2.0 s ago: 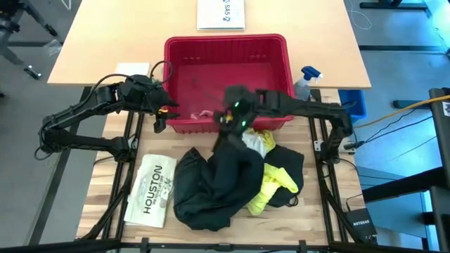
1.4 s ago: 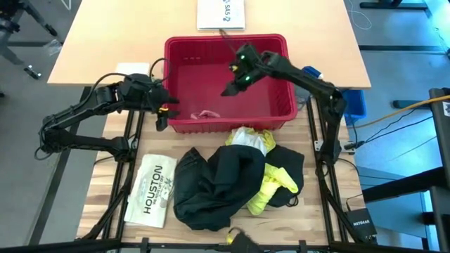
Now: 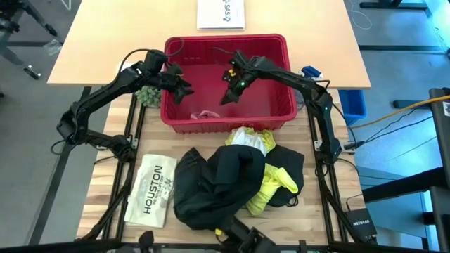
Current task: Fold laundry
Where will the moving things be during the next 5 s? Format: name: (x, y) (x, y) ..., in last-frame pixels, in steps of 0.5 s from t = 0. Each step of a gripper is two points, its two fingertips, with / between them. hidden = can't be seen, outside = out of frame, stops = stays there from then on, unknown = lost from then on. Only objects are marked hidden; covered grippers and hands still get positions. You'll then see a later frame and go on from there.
small pink garment: (205, 117) (205, 117) (205, 117) (202, 111) (201, 126) (200, 147) (200, 169) (194, 172) (189, 171) stops
robot's left gripper: (191, 87)/(194, 93) (191, 89)/(193, 95) (191, 89)/(192, 95) (189, 88)/(191, 94) (176, 80)/(179, 88) (167, 89)/(170, 97) (172, 97)/(173, 105) (183, 103)/(184, 112) (188, 112)/(188, 121) (187, 112)/(187, 121) (187, 117)/(187, 125)
robot's right gripper: (221, 105)/(222, 102) (213, 113)/(215, 110) (207, 121)/(209, 118) (204, 103)/(204, 103) (207, 84)/(207, 84) (203, 136)/(203, 136) (210, 153)/(209, 148) (233, 120)/(234, 110) (238, 115)/(238, 107) (235, 119)/(236, 111) (239, 123)/(239, 115)

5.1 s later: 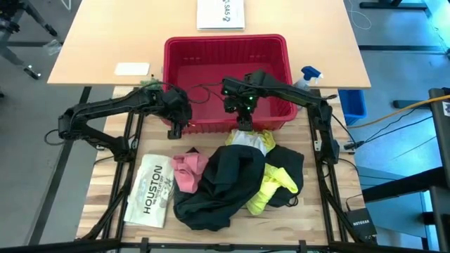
red plastic basket: (229, 84) (229, 74) (229, 63) (229, 58) (229, 58) (229, 56) (229, 46) (226, 42) stops
robot's left gripper: (187, 116)/(187, 124) (188, 99)/(189, 108) (183, 75)/(187, 83) (185, 76)/(189, 84) (192, 91)/(192, 93) (194, 83)/(194, 83) (191, 74)/(191, 74) (179, 62)/(179, 62) (180, 81)/(180, 81) (167, 121)/(167, 121) (174, 141)/(174, 141)
robot's right gripper: (241, 125)/(241, 118) (243, 108)/(244, 100) (246, 78)/(250, 72) (240, 74)/(245, 67) (241, 90)/(242, 88) (247, 81)/(247, 81) (246, 71)/(246, 71) (241, 74)/(241, 74) (239, 94)/(239, 94) (232, 123)/(232, 123) (211, 126)/(211, 126)

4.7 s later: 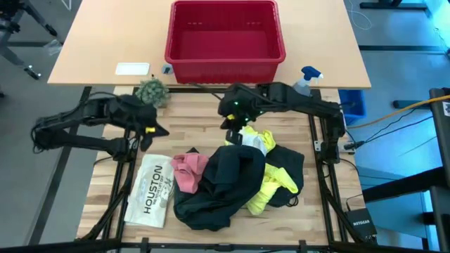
small pink garment: (189, 171) (189, 171) (189, 171) (188, 169) (187, 162) (205, 105) (211, 126) (211, 134) stops
robot's left gripper: (169, 134)/(169, 134) (174, 143)/(174, 143) (174, 144)/(174, 144) (175, 144)/(175, 144) (175, 142)/(175, 142) (175, 141)/(175, 141) (175, 140)/(175, 140) (184, 142)/(184, 142) (200, 136)/(200, 136) (201, 130)/(201, 130) (200, 103)/(200, 103)
robot's right gripper: (222, 128)/(222, 128) (206, 130)/(207, 129) (199, 165)/(199, 155) (192, 167)/(194, 159) (192, 130)/(192, 129) (207, 83)/(208, 83) (222, 91)/(226, 87) (239, 103)/(241, 99) (235, 120)/(237, 117) (225, 124)/(227, 120) (223, 111)/(225, 107)

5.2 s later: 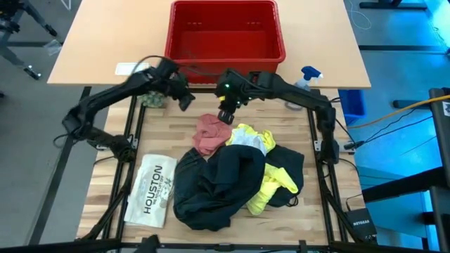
small pink garment: (211, 134) (211, 134) (211, 134) (208, 130) (206, 126) stops
robot's left gripper: (194, 98)/(194, 98) (176, 98)/(176, 98) (169, 102)/(169, 102) (169, 102)/(169, 102) (170, 101)/(170, 101) (170, 101)/(170, 101) (170, 101)/(170, 101) (170, 101)/(170, 101) (178, 104)/(178, 104) (186, 114)/(186, 114) (192, 114)/(192, 114)
robot's right gripper: (220, 108)/(222, 104) (213, 123)/(214, 122) (214, 134)/(214, 134) (203, 125)/(203, 125) (193, 95)/(193, 95) (188, 99)/(191, 99) (185, 103)/(192, 102) (179, 107)/(186, 107) (194, 120)/(202, 116) (212, 113)/(220, 106) (203, 123)/(210, 117)

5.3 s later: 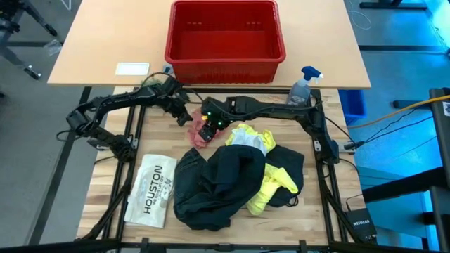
small pink garment: (206, 126) (204, 123) (203, 119) (203, 119) (203, 119) (203, 120) (201, 121) (199, 123) stops
small white garment: (248, 142) (248, 142) (248, 142) (242, 139) (226, 113) (214, 84) (209, 91) (204, 99) (200, 105) (197, 108) (196, 110)
neon yellow shirt: (260, 170) (260, 170) (260, 170) (259, 169) (256, 162) (250, 154) (246, 151) (241, 148) (233, 137) (222, 114) (221, 111)
large dark garment: (217, 186) (217, 186) (217, 186) (217, 186) (217, 186) (216, 185) (216, 184) (215, 182) (214, 178) (211, 171) (210, 169)
robot's left gripper: (193, 121)/(193, 121) (200, 125)/(200, 125) (195, 100)/(195, 100) (182, 99)/(182, 99) (179, 101)/(179, 101) (178, 104)/(178, 104) (177, 106)/(177, 106) (176, 108)/(176, 108) stops
robot's right gripper: (205, 131)/(212, 125) (227, 129)/(233, 126) (247, 133)/(252, 128) (242, 141)/(249, 137) (216, 94)/(216, 94) (211, 78)/(213, 77) (236, 122)/(244, 117) (230, 128)/(231, 127) (195, 55)/(195, 55) (216, 82)/(217, 81) (230, 103)/(238, 97)

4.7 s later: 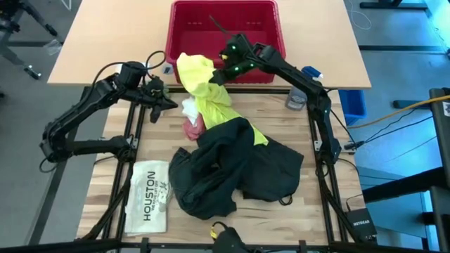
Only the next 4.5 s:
neon yellow shirt: (218, 105) (222, 115) (222, 115) (222, 115) (222, 115) (222, 115) (222, 115) (222, 115) (222, 115) (220, 110)
black drawstring shorts: (269, 169) (269, 169) (269, 169) (269, 169) (269, 169) (269, 169) (269, 169) (269, 170) (267, 169) (262, 136)
robot's left gripper: (178, 107)/(178, 107) (176, 113)/(176, 113) (175, 122)/(175, 122) (175, 123)/(175, 123) (169, 127)/(169, 127) (168, 130)/(168, 130) (162, 130)/(162, 130) (161, 134)/(161, 134) (164, 134)/(164, 134) (169, 128)/(169, 128)
robot's right gripper: (210, 82)/(215, 80) (237, 104)/(245, 98) (218, 110)/(227, 105) (229, 147)/(238, 140) (217, 161)/(225, 156) (227, 140)/(235, 135) (254, 126)/(262, 120) (267, 151)/(274, 146) (265, 152)/(265, 152) (252, 100)/(252, 100)

